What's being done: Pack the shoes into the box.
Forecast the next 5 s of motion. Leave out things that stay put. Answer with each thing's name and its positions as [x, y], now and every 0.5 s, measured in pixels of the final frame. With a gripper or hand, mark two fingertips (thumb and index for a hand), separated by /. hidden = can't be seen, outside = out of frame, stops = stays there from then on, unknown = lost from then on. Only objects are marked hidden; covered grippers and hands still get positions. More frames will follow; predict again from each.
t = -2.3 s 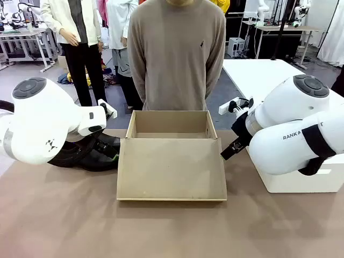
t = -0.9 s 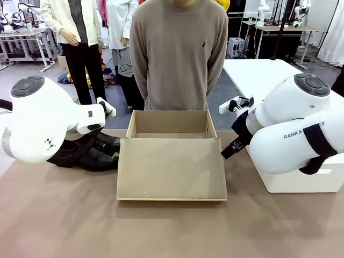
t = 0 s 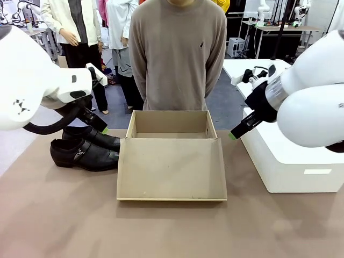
white tissue paper sheet: [296, 137] [296, 137] [296, 137] [296, 137] [296, 137] [293, 129] [281, 86] [249, 58] [211, 58] [187, 87] [163, 143]
hand on the left: outside outside outside outside outside outside outside [210, 53]/[217, 65] [170, 47]/[174, 54] [151, 69]/[152, 76] [158, 113]/[147, 121]
hand on the right: outside outside outside [235, 128]/[239, 133] [270, 129]/[280, 131] [291, 117]/[299, 115] [280, 46]/[287, 46] [256, 35]/[261, 30] [234, 52]/[234, 51] [220, 60]/[216, 67] [197, 100]/[191, 106]
robot's left gripper: [105, 130]/[86, 118] [92, 126]/[83, 110] [81, 116]/[77, 99] [82, 104]/[76, 89] [83, 103]/[74, 88] [83, 103]/[75, 87] [73, 106]/[67, 87] [47, 100]/[54, 80] [54, 95]/[65, 78] [58, 94]/[68, 78] [57, 93]/[67, 78]
robot's right gripper: [249, 122]/[232, 136] [258, 107]/[248, 123] [271, 95]/[262, 111] [268, 98]/[260, 114] stops

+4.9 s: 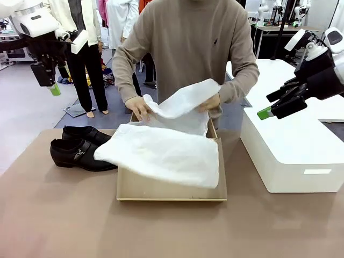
white tissue paper sheet: [166, 140] [182, 155] [186, 159] [184, 158] [182, 157] [182, 157] [180, 155] [177, 154] [174, 154] stops
hand on the left: [153, 111]/[148, 121] [164, 121]/[160, 127] [178, 110]/[181, 116] [182, 95]/[184, 104] [183, 81]/[182, 91] [162, 122]/[152, 133] [143, 155]/[133, 166] [142, 161]/[132, 171] [145, 170]/[130, 177] [145, 174]/[130, 180] [142, 172]/[131, 180]
hand on the right: [201, 103]/[198, 111] [193, 99]/[190, 108] [183, 83]/[194, 99] [188, 87]/[197, 101] [199, 99]/[199, 106] [209, 113]/[214, 123] [215, 131]/[222, 139] [206, 146]/[210, 155] [189, 158]/[191, 173] [182, 155]/[184, 173] [189, 132]/[195, 144]
robot's left gripper: [57, 93]/[67, 77] [57, 94]/[67, 78] [69, 97]/[76, 82] [76, 109]/[82, 95] [75, 112]/[82, 98] [76, 113]/[82, 100] [76, 118]/[81, 105] [78, 120]/[83, 109] [77, 126]/[83, 114] [79, 130]/[84, 119] [80, 127]/[85, 116]

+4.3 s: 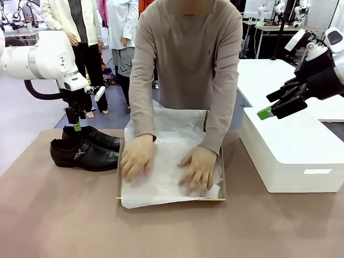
black leather shoe: [92, 140] [92, 140] [92, 140] [92, 140] [92, 140] [92, 140] [92, 140] [92, 139] [91, 136] [89, 133] [83, 117]
hand on the left: [146, 175]/[129, 180] [143, 173]/[130, 180] [140, 170]/[132, 180] [140, 173]/[132, 185] [139, 175]/[131, 187] [147, 153]/[141, 163] [159, 125]/[154, 131] [160, 129]/[155, 134] [167, 114]/[163, 118] [174, 98]/[170, 102] [172, 108]/[168, 114]
hand on the right: [179, 164]/[180, 184] [186, 141]/[191, 156] [194, 118]/[202, 127] [196, 113]/[204, 122] [170, 128]/[175, 135] [170, 126]/[170, 133] [183, 119]/[181, 127] [189, 130]/[193, 136] [204, 116]/[211, 120] [220, 101]/[228, 105] [230, 120]/[234, 126]
robot's left gripper: [78, 130]/[84, 119] [80, 128]/[85, 117] [80, 127]/[85, 117] [80, 130]/[85, 119] [80, 133]/[85, 123] [80, 136]/[86, 126] [82, 137]/[87, 129] [84, 135]/[86, 132] [84, 134]/[84, 133] [80, 126]/[80, 126] [74, 111]/[74, 110]

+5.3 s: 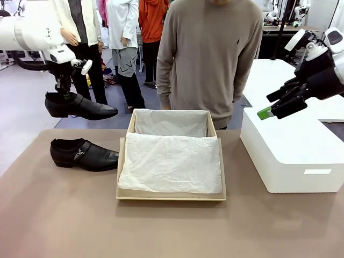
black leather shoe: [78, 107] [75, 95] [87, 95] [96, 94] [105, 94] [117, 94] [139, 97] [150, 101] [150, 102] [152, 103] [159, 108]
robot's left gripper: [69, 100]/[69, 100] [64, 89]/[65, 89] [75, 88]/[75, 88] [76, 90]/[76, 90] [79, 90]/[79, 89] [106, 87]/[106, 87] [129, 90]/[129, 90] [137, 94]/[137, 94] [138, 95]/[138, 95] [139, 96]/[139, 95] [151, 100]/[151, 100]

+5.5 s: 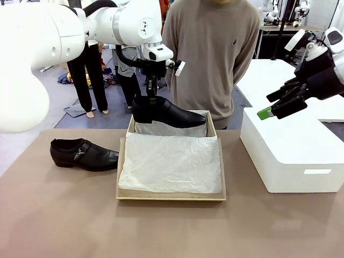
black leather shoe: [166, 113] [167, 117] [168, 121] [168, 124] [167, 127] [166, 130] [165, 132] [164, 134] stops
robot's left gripper: [155, 105]/[155, 105] [157, 109]/[157, 108] [157, 113]/[157, 113] [157, 117]/[157, 116] [157, 120]/[157, 120] [156, 125]/[156, 124] [157, 125]/[157, 124] [157, 126]/[157, 122] [152, 115]/[153, 107] stops

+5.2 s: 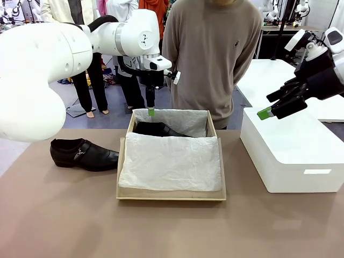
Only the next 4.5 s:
black leather shoe: [163, 134] [163, 134] [163, 134] [163, 134] [164, 134] [166, 132] [168, 128] stops
white tissue paper sheet: [171, 150] [171, 150] [171, 150] [171, 150] [171, 150] [171, 150] [171, 150] [171, 150] [171, 150] [171, 139]
hand on the left: outside outside outside [156, 105]/[153, 111] [152, 116]/[151, 123] [156, 128]/[155, 137] [158, 119]/[158, 133] [139, 90]/[133, 95] [142, 109]/[134, 117] [137, 94]/[135, 101]
hand on the right: outside outside outside [208, 112]/[210, 118] [184, 107]/[183, 114] [180, 130]/[178, 137] [182, 125]/[179, 134] [176, 117]/[178, 135] [201, 103]/[210, 113] [199, 92]/[203, 99]
robot's left gripper: [152, 114]/[152, 106] [138, 104]/[139, 95] [107, 101]/[116, 92] [93, 110]/[104, 99] [94, 110]/[105, 99] [94, 110]/[105, 99] [94, 110]/[105, 99] [81, 117]/[92, 105] [75, 129]/[85, 117] [65, 134]/[77, 122]

